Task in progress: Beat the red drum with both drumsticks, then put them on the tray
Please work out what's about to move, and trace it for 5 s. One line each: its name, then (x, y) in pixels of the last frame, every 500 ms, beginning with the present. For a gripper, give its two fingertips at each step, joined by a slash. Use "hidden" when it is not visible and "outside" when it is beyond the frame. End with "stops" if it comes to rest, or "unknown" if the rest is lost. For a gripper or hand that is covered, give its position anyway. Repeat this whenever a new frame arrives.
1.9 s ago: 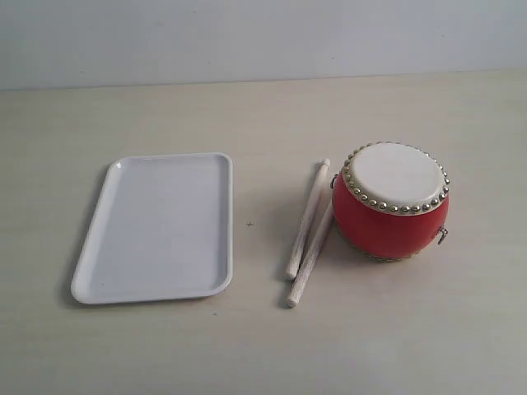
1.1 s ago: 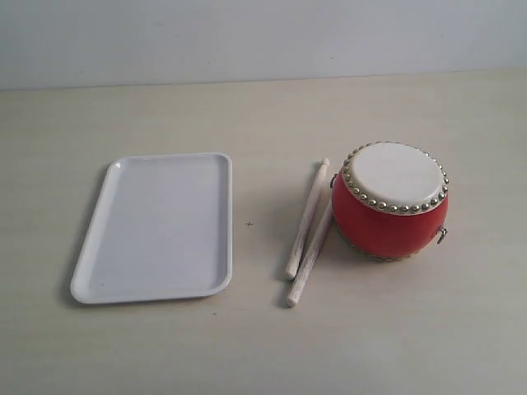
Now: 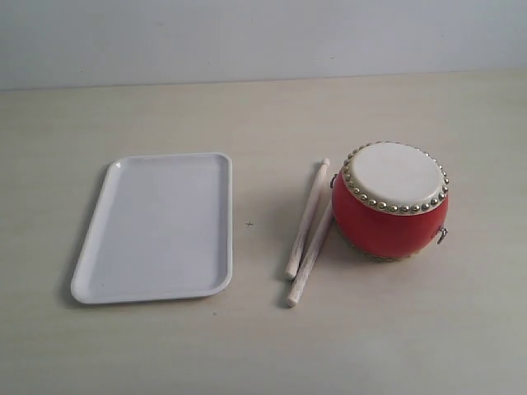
robot's left gripper: outside outside outside outside outside (14, 151)/(15, 151) (33, 143)/(34, 143) (99, 149)/(100, 149) (207, 166)/(225, 170) (234, 191)/(271, 192) (257, 196)/(296, 203)

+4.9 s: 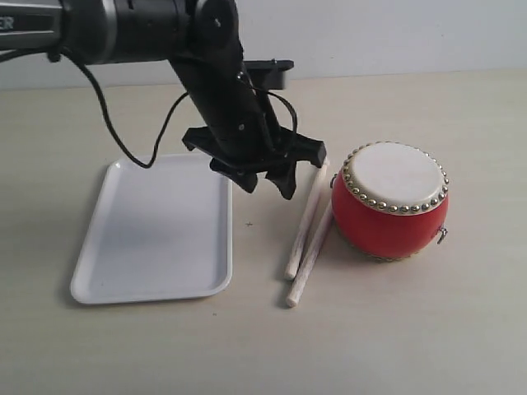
wooden drumstick: (308, 219) (308, 219) (308, 219) (306, 220) (291, 216) (287, 214) (288, 215) (282, 213) (284, 208) (266, 127) (162, 108)
robot's left gripper: (254, 186)/(293, 193) (272, 216)/(311, 226) (265, 219)/(303, 230) (268, 230)/(306, 242) (262, 235)/(299, 248) (260, 238)/(296, 251) (259, 239)/(295, 253) (265, 241)/(278, 246) (265, 234)/(278, 240) (252, 152)/(266, 157) (156, 156)/(171, 161)

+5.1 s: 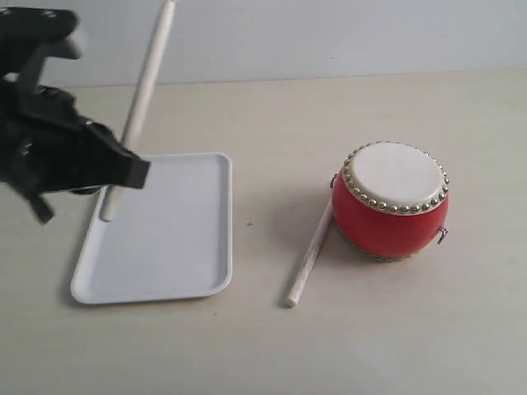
wooden drumstick: (137, 107) (1, 119) (1, 117) (2, 114) (2, 112) (2, 112) hidden hidden (0, 103) (0, 111) (0, 118)
robot's left gripper: (118, 161)/(135, 166) outside/(16, 154) outside/(16, 144) (1, 142)/(19, 147) (1, 141)/(19, 146) (1, 140)/(19, 145) outside outside outside outside outside
robot's right gripper: outside outside outside outside (523, 193)/(523, 193) (365, 233)/(365, 233) (288, 277)/(288, 277) (280, 295)/(285, 297) (269, 243)/(273, 245) (280, 269)/(298, 278) (285, 254)/(313, 268)

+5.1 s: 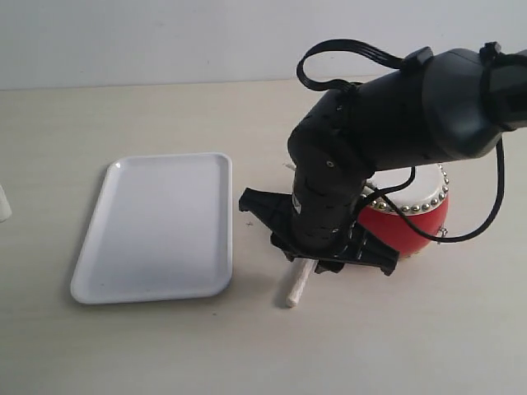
wooden drumstick: (0, 119) (0, 121) (0, 122) (0, 122) (63, 117) (153, 129) (250, 186) (280, 198) (291, 195) (294, 194) (292, 205)
wooden drumstick: (315, 245) (315, 245) (315, 245) (315, 245) (355, 174) (422, 123) (500, 190) (493, 205) (496, 225) (490, 202) (500, 169)
robot's left gripper: outside outside outside outside outside (150, 194)/(164, 205) (212, 250)/(224, 261) (236, 240)/(249, 251) (254, 231)/(267, 242) (258, 229)/(270, 240) (249, 248)/(260, 259)
robot's right gripper: (287, 254)/(316, 267) (285, 270)/(312, 282) (289, 269)/(316, 281) (294, 273)/(307, 278) (282, 253)/(296, 257) (487, 145)/(507, 138) outside outside outside outside outside

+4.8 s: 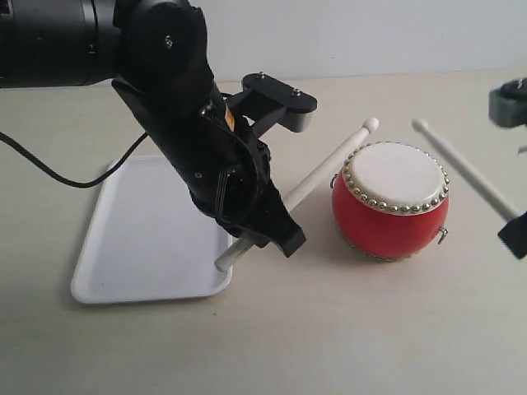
wooden drumstick: (296, 195) (287, 220) (291, 122) (296, 248) (303, 136) (296, 135) (314, 208) (312, 211) (313, 216) (313, 214) (295, 191)
wooden drumstick: (487, 192) (520, 134) (486, 249) (525, 97) (485, 167) (470, 197) (517, 161) (523, 132) (525, 112) (510, 159) (489, 216)
robot's left gripper: (258, 229)/(270, 241) (248, 251)/(259, 263) (245, 173)/(257, 185) (253, 276)/(262, 289) (250, 193)/(261, 207) (247, 196)/(258, 211) (272, 253)/(282, 265) (232, 224)/(242, 239) (283, 254)/(292, 265) (281, 255)/(291, 266) (242, 223)/(252, 236)
robot's right gripper: (524, 258)/outside outside (522, 313)/outside outside (509, 234)/(525, 227) (500, 263)/(516, 256) outside (513, 321)/outside outside outside (506, 330)/(521, 323)

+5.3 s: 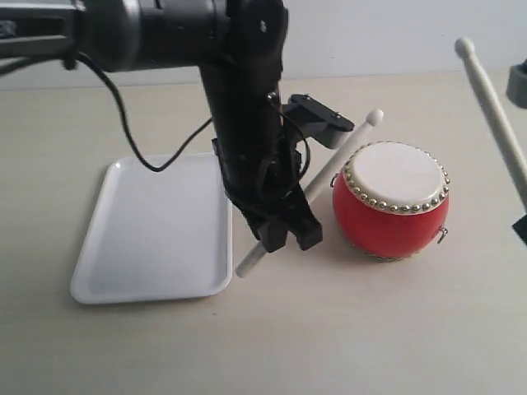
wooden drumstick: (309, 193) (322, 213) (191, 182) (61, 151) (7, 138) (5, 136) (6, 134) (5, 132) (5, 132) (42, 129) (112, 136)
wooden drumstick: (509, 146) (525, 107) (386, 150) (245, 193) (196, 217) (206, 225) (207, 225) (206, 225) (196, 225) stops
robot's left gripper: (264, 236)/(274, 248) (286, 255)/(295, 266) (90, 253)/(103, 256) (46, 199)/(61, 200) (23, 178)/(38, 180) (24, 178)/(40, 180) (26, 175)/(41, 177) (25, 172)/(41, 173) (26, 171)/(41, 172) (64, 205)/(78, 206) (106, 192)/(119, 191)
robot's right gripper: (522, 253)/outside outside (306, 242)/(320, 239) (184, 214)/(197, 216) (188, 252)/(201, 255) (196, 253)/(209, 256) (200, 253)/(213, 256) (200, 253)/(213, 256) (195, 249)/(219, 254) (248, 146)/(255, 145) (302, 150)/(303, 150)

